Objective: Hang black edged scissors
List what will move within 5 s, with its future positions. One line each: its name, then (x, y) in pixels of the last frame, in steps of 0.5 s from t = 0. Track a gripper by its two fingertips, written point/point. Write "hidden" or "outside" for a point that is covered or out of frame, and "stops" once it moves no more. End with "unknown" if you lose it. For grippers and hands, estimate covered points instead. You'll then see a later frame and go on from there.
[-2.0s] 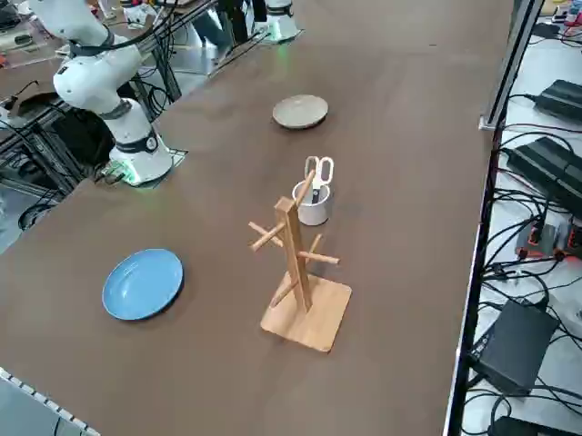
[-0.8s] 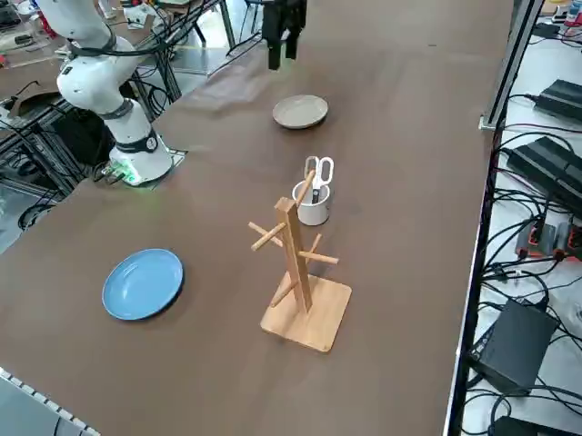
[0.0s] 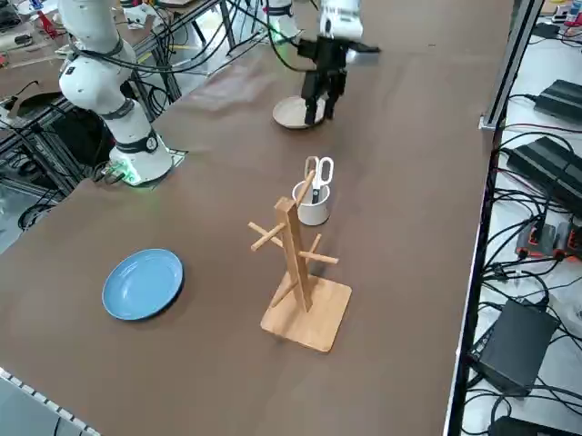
white-handled scissors with black blades: (317, 181) (317, 181) (317, 181) (317, 181) (317, 181) (319, 177) (321, 171) (324, 164) (309, 158) (295, 151) (280, 144)
black robot gripper: (309, 124)/(328, 118) (314, 154)/(331, 150) (314, 161)/(326, 157) (313, 166)/(320, 163) (308, 166)/(314, 165) (307, 162)/(313, 161) (310, 155)/(316, 153) (314, 147)/(319, 145) (296, 142)/(302, 139) (278, 137)/(285, 133) (260, 132)/(267, 126)

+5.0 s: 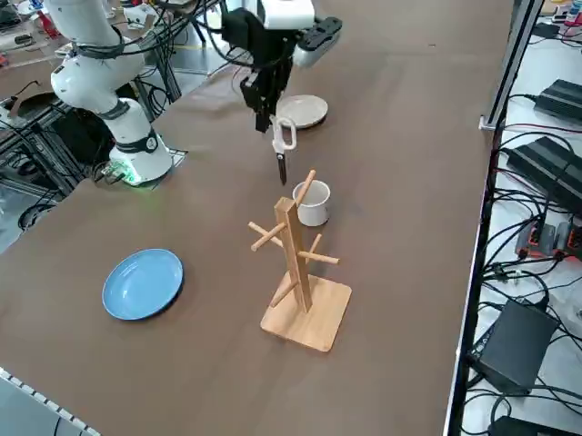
white-handled scissors with black blades: (280, 144) (287, 157) (294, 169) (301, 182) (304, 184) (305, 186) (303, 188) (297, 194) (294, 204) (293, 217) (293, 218)
black robot gripper: (260, 132)/(267, 126) (266, 147)/(273, 142) (272, 163)/(278, 157) (278, 178)/(283, 173) (281, 182)/(286, 176) (281, 184)/(286, 178) (278, 185)/(283, 180) (273, 191)/(278, 185) (269, 201)/(277, 190) (266, 216)/(280, 193) (268, 158)/(286, 135)

